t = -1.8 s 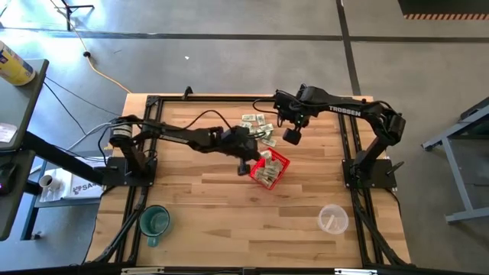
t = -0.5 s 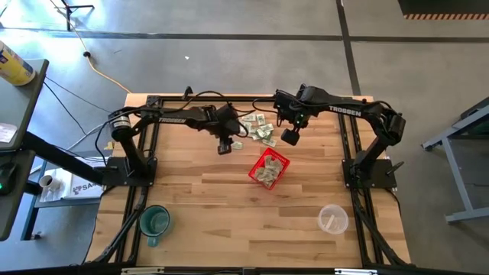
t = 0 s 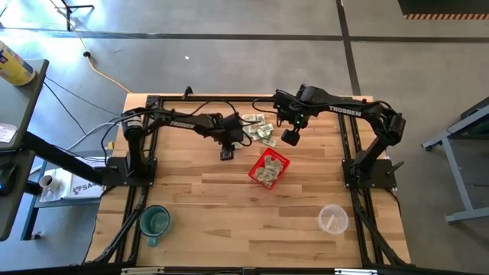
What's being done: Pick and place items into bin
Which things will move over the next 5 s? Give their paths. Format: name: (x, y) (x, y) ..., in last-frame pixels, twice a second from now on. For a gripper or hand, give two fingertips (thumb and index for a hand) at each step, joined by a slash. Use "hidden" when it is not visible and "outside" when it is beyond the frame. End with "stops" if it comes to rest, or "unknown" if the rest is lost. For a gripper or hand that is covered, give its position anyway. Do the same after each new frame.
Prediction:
small white packet: (237, 145) hidden hidden hidden hidden hidden hidden hidden (267, 163) stops
robot's left gripper: (234, 141)/(234, 149) (236, 141)/(236, 141) (241, 159)/(241, 159) (238, 143)/(241, 155) (239, 144)/(242, 155) (243, 151)/(244, 151) (273, 169)/(275, 173) (239, 148)/(247, 160) (222, 136)/(229, 141) (227, 129)/(233, 134) (227, 120)/(232, 125)
robot's right gripper: (291, 137)/(298, 123) (290, 136)/(296, 123) (295, 140)/(302, 125) (301, 157)/(310, 142) (304, 154)/(313, 138) (305, 150)/(312, 133) (307, 143)/(314, 126) (308, 151)/(314, 136) (271, 131)/(280, 120) (272, 128)/(275, 116) (270, 135)/(271, 123)

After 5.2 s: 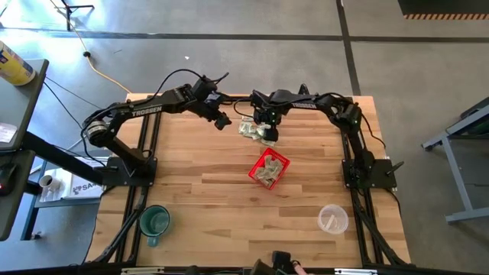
small white packet: (265, 128) hidden hidden (270, 121) (277, 147) (276, 161) stops
hand on the left: outside outside outside outside outside outside (208, 259)/(212, 248) (215, 261)/(222, 251) (215, 264)/(220, 256) (211, 261)/(216, 250) (209, 263)/(215, 254)
robot's left gripper: (227, 119)/(232, 124) (228, 118)/(233, 123) (229, 118)/(233, 123) (228, 116)/(233, 121) (230, 114)/(236, 119) (238, 120)/(244, 123) (240, 111)/(245, 119) (245, 112)/(249, 121) (248, 117)/(249, 120) (238, 111)/(240, 115) (236, 116)/(239, 123)
robot's right gripper: (269, 133)/(271, 122) (266, 130)/(269, 120) (270, 128)/(270, 127) (280, 125)/(280, 125) (286, 155)/(286, 155) (281, 158)/(284, 151) (289, 151)/(296, 140) (291, 149)/(300, 137) stops

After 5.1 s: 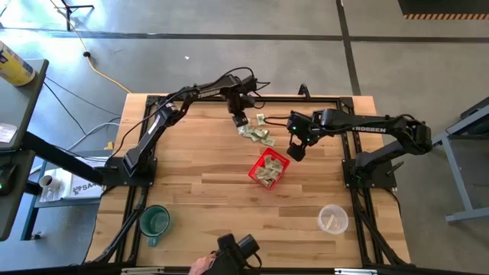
red plastic basket: (269, 169) (269, 169) (267, 168) (256, 162) stops
small white packet: (267, 163) (267, 163) (267, 163) hidden hidden (251, 157) stops
small white packet: (276, 164) (276, 164) (276, 164) hidden (259, 156) stops
small white packet: (269, 142) (269, 142) (269, 142) hidden hidden (268, 142) (267, 141) hidden (267, 144) (264, 149) (258, 153)
robot's left gripper: (237, 117)/(239, 123) (235, 123)/(236, 124) (265, 157)/(265, 159) (249, 158)/(252, 166) (242, 128)/(245, 137) (226, 125)/(232, 130) (223, 128)/(228, 134) (223, 129)/(228, 134) (224, 128)/(229, 133) (224, 125)/(230, 129) (230, 119)/(236, 122)
robot's right gripper: (293, 149)/(302, 138) (294, 147)/(303, 136) (305, 150)/(312, 137) (308, 143)/(316, 129) (293, 133)/(300, 121) (276, 142)/(281, 130) (266, 148)/(270, 136) (270, 145)/(272, 139) (279, 143)/(279, 143) (253, 156)/(254, 153) (271, 137)/(280, 127)

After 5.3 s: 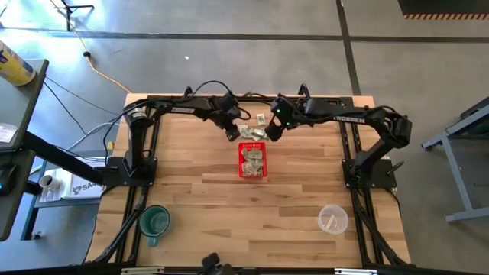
robot's left gripper: (233, 126)/(237, 132) (238, 127)/(238, 128) (224, 126)/(225, 126) (234, 134)/(235, 135) (225, 131)/(226, 132) (227, 130)/(227, 131) (227, 130)/(227, 131) (227, 130)/(227, 131) (227, 130)/(227, 131) (227, 130)/(228, 131) (220, 131)/(221, 132)
robot's right gripper: (271, 129)/(281, 120) (274, 128)/(284, 119) (276, 129)/(286, 121) (259, 123)/(270, 119) (256, 126)/(266, 120) (262, 120)/(263, 120) (260, 119)/(262, 118) (257, 122)/(267, 118) (263, 120)/(268, 118) (279, 118)/(279, 118) (262, 143)/(262, 142)

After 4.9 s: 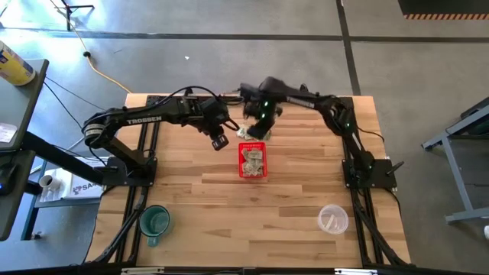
red plastic basket: (253, 160) (253, 160) (253, 160) (252, 161) (250, 168) stops
small white packet: (255, 162) (255, 162) (255, 162) (255, 163) (252, 170) stops
robot's left gripper: (222, 132)/(223, 133) (206, 121)/(207, 122) (226, 128)/(226, 128) (238, 133)/(239, 133) (238, 138)/(239, 139) (218, 123)/(219, 123) (233, 123)/(234, 124) (240, 129)/(244, 134) (240, 130)/(244, 135) (230, 130)/(230, 130) (238, 136)/(238, 136)
robot's right gripper: (265, 135)/(265, 134) (260, 149)/(261, 144) (278, 140)/(281, 132) (262, 135)/(267, 130) (260, 139)/(264, 133) (257, 137)/(260, 134) (262, 135)/(266, 131) (277, 130)/(283, 122) (279, 129)/(285, 120) (283, 128)/(289, 120) (283, 131)/(288, 123)

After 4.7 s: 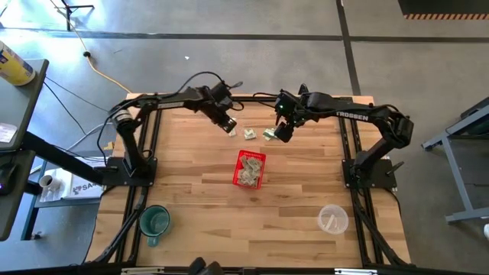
small white packet: (269, 133) (270, 133) (270, 133) (270, 133) hidden (269, 132) (268, 132) (267, 131) (270, 129) hidden (255, 164)
robot's left gripper: (228, 126)/(228, 126) (242, 157)/(242, 158) (245, 165)/(247, 169) (220, 148)/(224, 155) (214, 147)/(219, 154) (211, 141)/(215, 148) (212, 141)/(217, 148) (213, 141)/(217, 148) (214, 141)/(218, 148) (219, 133)/(224, 139) (227, 124)/(233, 128)
robot's right gripper: (283, 128)/(289, 119) (285, 133)/(290, 124) (286, 139)/(290, 129) (272, 137)/(273, 127) (272, 138)/(273, 128) (271, 137)/(272, 128) (272, 138)/(273, 130) (272, 135)/(273, 130) (275, 134)/(275, 134) (264, 157)/(264, 157) (257, 162)/(257, 158)

